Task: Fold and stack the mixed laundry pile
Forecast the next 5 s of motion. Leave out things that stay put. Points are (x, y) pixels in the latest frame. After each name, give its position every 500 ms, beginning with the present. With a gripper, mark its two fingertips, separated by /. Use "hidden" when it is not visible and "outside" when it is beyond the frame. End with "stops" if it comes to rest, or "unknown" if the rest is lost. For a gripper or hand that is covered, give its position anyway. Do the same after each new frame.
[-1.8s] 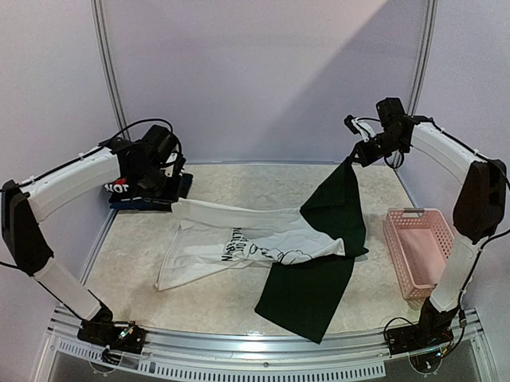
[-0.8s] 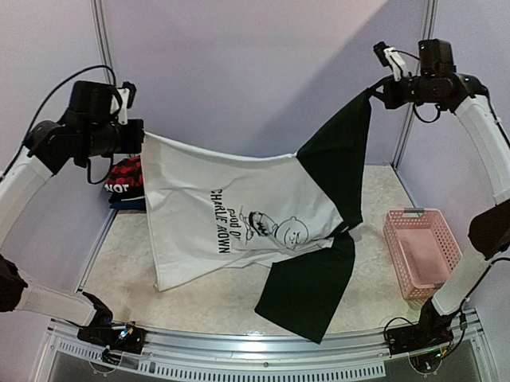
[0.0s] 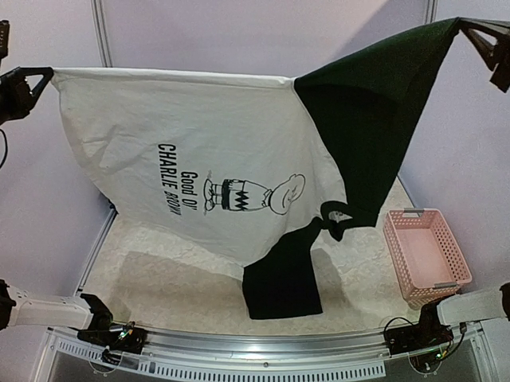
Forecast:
white Charlie Brown T-shirt with green sleeves: (259, 155) (271, 155) (259, 202) (257, 124) (259, 104) (277, 175) (274, 223) (270, 264) (273, 259) (274, 256) (274, 251)
robot's left gripper: (57, 71)/(57, 71) (23, 57)/(23, 57) (115, 78)/(115, 78) (108, 55)/(108, 55) (47, 41)/(47, 41) (53, 20)/(53, 20) (165, 127)/(165, 127) (180, 170)/(180, 170) (192, 159)/(192, 159) (205, 149)/(205, 149) (204, 148)/(204, 148)
robot's right gripper: (458, 21)/(458, 21) outside (414, 25)/(414, 24) (431, 10)/(432, 10) outside outside (385, 107)/(385, 107) (364, 139)/(364, 139) (364, 135)/(365, 135) stops

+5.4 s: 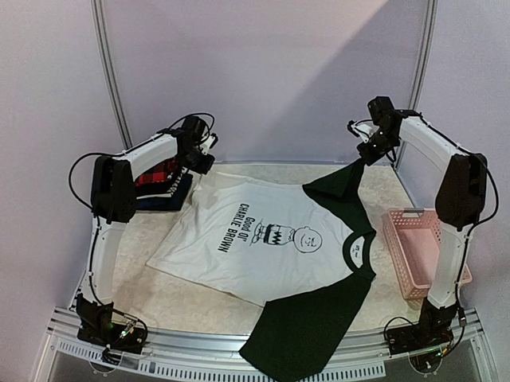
white Charlie Brown T-shirt with green sleeves: (273, 255) (273, 254) (273, 255) (272, 258) (272, 260) (272, 263) (272, 266) (272, 267) (272, 267) stops
robot's left gripper: (205, 169)/(205, 169) (208, 150)/(208, 150) (216, 154)/(216, 154) (205, 167)/(205, 167) (194, 173)/(194, 173) (189, 180)/(189, 180) (185, 187)/(185, 187) (179, 201)/(181, 208) (182, 179)/(196, 188) (167, 256)/(183, 257) (171, 283)/(181, 283)
robot's right gripper: (364, 159)/(365, 159) (365, 154)/(365, 154) (369, 154)/(369, 154) (368, 172)/(368, 172) (362, 184)/(362, 184) (359, 196)/(359, 196) (353, 215)/(354, 215) (345, 239)/(344, 238) (352, 225)/(358, 219) (351, 232)/(359, 226) (355, 224)/(363, 218)

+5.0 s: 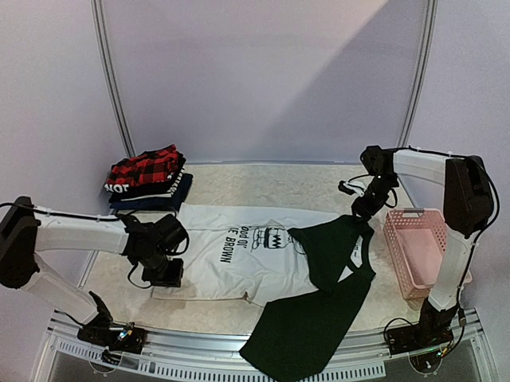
white Charlie Brown T-shirt with green sleeves: (270, 271) (269, 274) (270, 273) (275, 270) (280, 267) (280, 267) (280, 267) (280, 266) (281, 245) (282, 204) (281, 165)
robot's left gripper: (171, 286)/(180, 286) (152, 250)/(171, 250) (140, 228)/(159, 227) (151, 213)/(167, 212) (171, 209)/(186, 207) (183, 206)/(195, 205) (183, 207)/(194, 207) (191, 206)/(191, 206) (186, 172)/(187, 172) (167, 136)/(167, 136) (127, 106)/(127, 106)
robot's right gripper: (355, 222)/(363, 216) (356, 208)/(364, 203) (361, 220)/(365, 218) (366, 215)/(366, 215) (368, 208)/(368, 208) (368, 208)/(368, 208) (368, 208)/(368, 208) (368, 208)/(368, 208) (371, 184)/(371, 184) (386, 130)/(386, 130) (417, 81)/(417, 81)

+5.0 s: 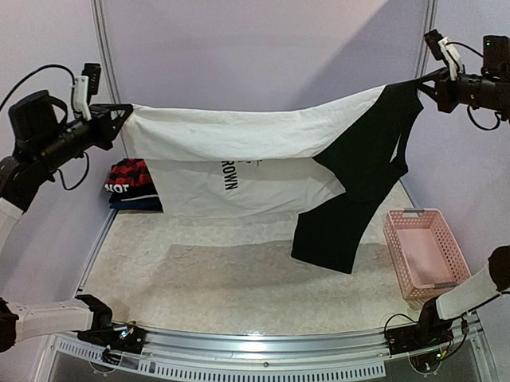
white Charlie Brown T-shirt with green sleeves: (283, 166) (267, 171) (289, 214) (286, 253) (289, 248) (289, 247) (289, 247) (289, 247) (289, 247) (286, 250) (277, 254)
robot's left gripper: (131, 107)/(131, 107) (42, 81)/(42, 81) (141, 152)/(142, 152) (197, 189)/(203, 190) (186, 179)/(199, 182) (174, 251)/(186, 253) (160, 277)/(169, 278) (162, 268)/(177, 269) (173, 271)/(185, 271) (164, 278)/(164, 278) (159, 263)/(171, 266)
robot's right gripper: (415, 83)/(415, 83) (473, 54)/(473, 53) (400, 101)/(400, 101) (355, 170)/(361, 168) (364, 181)/(373, 177) (365, 269)/(367, 258) (373, 290)/(372, 280) (378, 289)/(376, 278) (383, 296)/(380, 282) (380, 301)/(377, 288) (380, 309)/(373, 297)

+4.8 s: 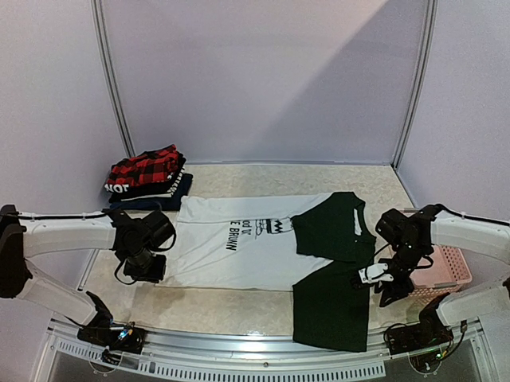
white Charlie Brown T-shirt with green sleeves: (277, 254) (277, 254) (277, 254) (277, 254) (277, 254) (277, 254) (277, 253) (276, 248) (275, 237) (276, 229) (275, 226)
robot's left gripper: (150, 279)/(158, 280) (156, 233)/(173, 239) (144, 230)/(162, 237) (137, 223)/(155, 230) (145, 274)/(160, 278) (152, 285)/(168, 286) (161, 285)/(167, 285) (168, 269)/(169, 270) (165, 255)/(165, 255) (168, 242)/(168, 242) (177, 230)/(177, 230)
robot's right gripper: (381, 306)/(377, 292) (375, 336)/(364, 327) (369, 349)/(356, 342) (356, 344)/(356, 344) (354, 332)/(354, 332) (357, 333)/(356, 333) (357, 333)/(357, 332) (362, 282)/(362, 281) (371, 231)/(371, 230) (373, 198)/(374, 198) (369, 186)/(369, 186)

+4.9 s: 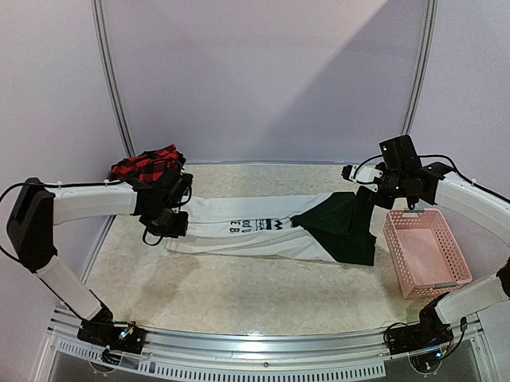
white Charlie Brown T-shirt with green sleeves: (276, 227) (275, 225) (274, 224) (274, 224) (273, 224) (273, 228) (270, 239) (268, 248) (266, 254) stops
robot's left gripper: (177, 232)/(178, 232) (175, 227)/(175, 227) (181, 219)/(182, 219) (172, 215)/(184, 213) (170, 233)/(185, 231) (177, 236)/(182, 235) (170, 249)/(171, 249) (155, 278)/(168, 275) (157, 259)/(172, 259) (164, 256)/(177, 256) (169, 252)/(169, 252)
robot's right gripper: (371, 187)/(371, 186) (360, 178)/(360, 177) (356, 182)/(356, 181) (353, 182)/(359, 173) (359, 221)/(367, 211) (364, 255)/(370, 245) (377, 259)/(377, 258) (386, 264)/(386, 252) (370, 239)/(371, 226) (366, 248)/(367, 236) (364, 248)/(366, 237)

